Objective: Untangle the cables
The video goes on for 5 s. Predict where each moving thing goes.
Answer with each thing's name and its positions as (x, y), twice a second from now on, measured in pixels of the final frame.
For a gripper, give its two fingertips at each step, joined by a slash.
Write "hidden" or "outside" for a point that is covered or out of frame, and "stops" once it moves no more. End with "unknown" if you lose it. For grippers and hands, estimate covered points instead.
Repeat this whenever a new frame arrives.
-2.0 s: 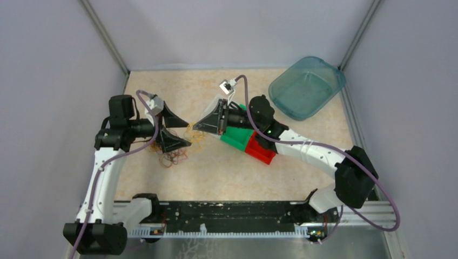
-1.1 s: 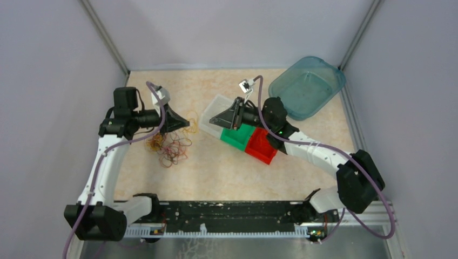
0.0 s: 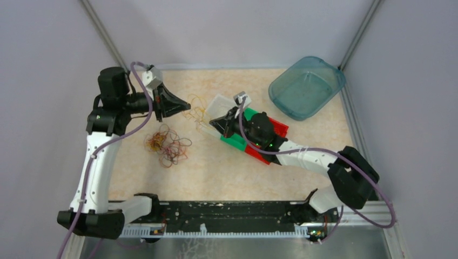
yellow cable: (196, 111) (195, 108) (202, 111) (204, 114) (201, 115) (195, 110) (191, 112) (196, 115) (195, 120) stops
yellow cable: (200, 117) (215, 112) (217, 114) (215, 120) (211, 125) (200, 123) (193, 124) (205, 126) (203, 136) (205, 145) (207, 145)
robot's left gripper: (191, 106)/(191, 106) (175, 94)/(175, 94) (173, 97)/(173, 97) (185, 101)/(185, 101) (187, 94)/(187, 94) (184, 90)/(184, 90) (183, 93)/(183, 93) stops
robot's right gripper: (210, 121)/(210, 121) (253, 114)/(253, 114) (284, 105)/(284, 105) (282, 92)/(282, 92) (248, 103)/(258, 97) (225, 114)/(234, 106) (220, 120)/(228, 112) (205, 126)/(207, 117) (190, 136)/(190, 125) (199, 146)/(199, 137) (203, 146)/(203, 138)

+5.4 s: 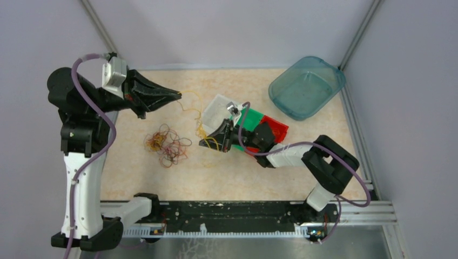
yellow cable: (195, 119) (184, 96) (148, 60) (135, 62) (173, 92) (175, 95) (168, 98) (193, 116) (196, 118) (212, 127) (230, 134)
yellow cable: (209, 145) (218, 146) (228, 149) (239, 139) (236, 119) (239, 122) (242, 122) stops
robot's left gripper: (180, 94)/(180, 94) (170, 73)/(170, 73) (124, 46)/(124, 46) (116, 46)/(116, 46) (142, 66)/(142, 66) (145, 69)/(145, 69) (151, 72)/(151, 72) (177, 97)/(177, 97) (181, 103)/(181, 103) (178, 98)/(182, 108) (163, 94)/(180, 112)
robot's right gripper: (199, 142)/(199, 142) (212, 147)/(212, 147) (227, 153)/(227, 153) (240, 144)/(241, 144) (239, 107)/(239, 107) (244, 117)/(246, 116) (242, 115)/(253, 110) (214, 115)/(221, 97) (189, 131)/(190, 121) (193, 115)/(193, 115) (232, 106)/(232, 106)

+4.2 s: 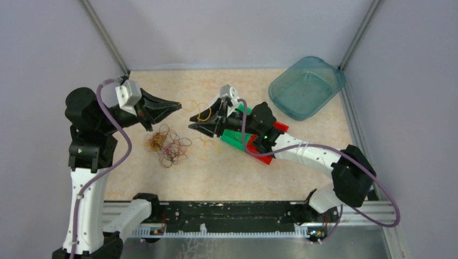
tangled bundle of cables: (167, 146) (167, 146) (167, 146) (167, 146) (167, 146) (167, 146) (167, 146) (169, 146) (170, 144) (169, 140) (165, 134)
yellow cable: (200, 122) (218, 129) (236, 137) (240, 140) (240, 136) stops
robot's left gripper: (181, 105)/(181, 105) (172, 92)/(185, 113) (158, 95)/(177, 111) (148, 94)/(169, 108) (149, 93)/(170, 106) (149, 92)/(170, 105) (155, 102)/(173, 115) (147, 136)/(161, 148) (153, 143)/(159, 148) (156, 131)/(156, 131) (154, 130)/(154, 130)
robot's right gripper: (188, 125)/(189, 120) (210, 106)/(210, 106) (233, 111)/(233, 111) (238, 115)/(238, 115) (238, 111)/(238, 111) (243, 117)/(243, 117) (241, 123)/(250, 119) (240, 104)/(260, 98) (240, 113)/(255, 108) (200, 142)/(207, 134) (171, 159)/(176, 151)

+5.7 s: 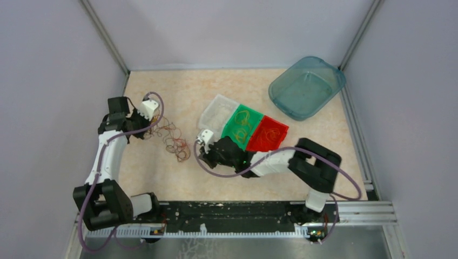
tangled bundle of cables: (167, 136) (165, 135) (166, 135) (172, 140) (178, 138) (171, 138) (159, 140) (151, 139) (155, 132) (158, 132) (159, 131)
dark brown cable: (175, 145) (174, 145) (175, 145) (185, 150) (200, 144) (259, 128) (337, 108) (359, 97) (274, 103) (247, 106) (241, 118)
robot's left gripper: (147, 130)/(147, 130) (148, 131)/(148, 131) (148, 131)/(148, 131) (145, 131)/(145, 131) (142, 135)/(142, 135) (139, 137)/(139, 137) (136, 142)/(136, 142) (134, 140)/(134, 140) (145, 131)/(145, 131) (147, 131)/(147, 131) (149, 132)/(149, 132)
robot's right gripper: (198, 156)/(198, 156) (184, 153)/(189, 147) (185, 154)/(185, 154) (201, 157)/(201, 157) (232, 149)/(232, 149) (290, 111)/(290, 111) (362, 95)/(362, 95) (392, 86)/(392, 86) (276, 89)/(276, 89) (255, 86)/(255, 86) (244, 107)/(244, 107)

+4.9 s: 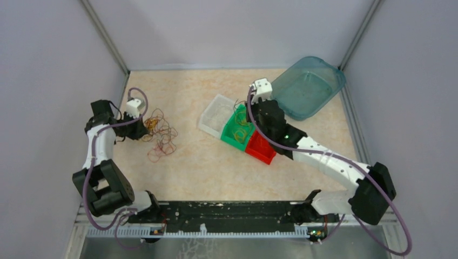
tangled bundle of cables: (159, 132) (160, 131) (155, 108) (155, 97) (156, 95) (158, 96) (164, 119) (193, 146) (205, 158) (198, 161) (191, 163)
dark brown cable: (242, 114) (239, 130) (240, 130) hidden hidden hidden hidden hidden hidden hidden hidden
robot's left gripper: (148, 132)/(148, 132) (149, 128)/(149, 128) (142, 108)/(142, 108) (140, 93)/(140, 93) (143, 95)/(143, 95) (145, 96)/(145, 96) (144, 103)/(146, 105) (145, 122)/(155, 128) (175, 122)/(180, 141) (179, 124)/(183, 143) (183, 135)/(183, 135)
robot's right gripper: (246, 102)/(246, 102) (239, 120)/(252, 116) (228, 102)/(247, 96) (202, 119)/(215, 109) (182, 138)/(189, 127) (179, 133)/(185, 126) (191, 123)/(191, 123) (213, 119)/(213, 119) (190, 119)/(190, 119) (173, 123)/(173, 123) (167, 127)/(171, 121)

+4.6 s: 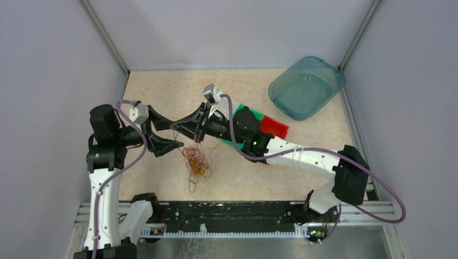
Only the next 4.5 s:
tangled bundle of cables: (197, 162) (189, 164) (185, 156) (185, 157) (184, 154) (181, 152) (176, 154) (182, 148) (179, 156) (181, 152)
robot's left gripper: (181, 126)/(184, 143) (182, 131)/(182, 131) (179, 124)/(179, 124) (178, 121)/(178, 121) (176, 119)/(176, 119) (168, 112)/(168, 112) (163, 122)/(163, 122) (172, 116)/(172, 116) stops
robot's right gripper: (170, 125)/(170, 125) (173, 131)/(179, 120) (208, 149)/(217, 137) (182, 143)/(190, 132) (182, 132)/(182, 132) (226, 113)/(226, 113) (238, 105)/(241, 104) (196, 144)/(204, 132) (185, 138)/(186, 135) (176, 152)/(183, 135)

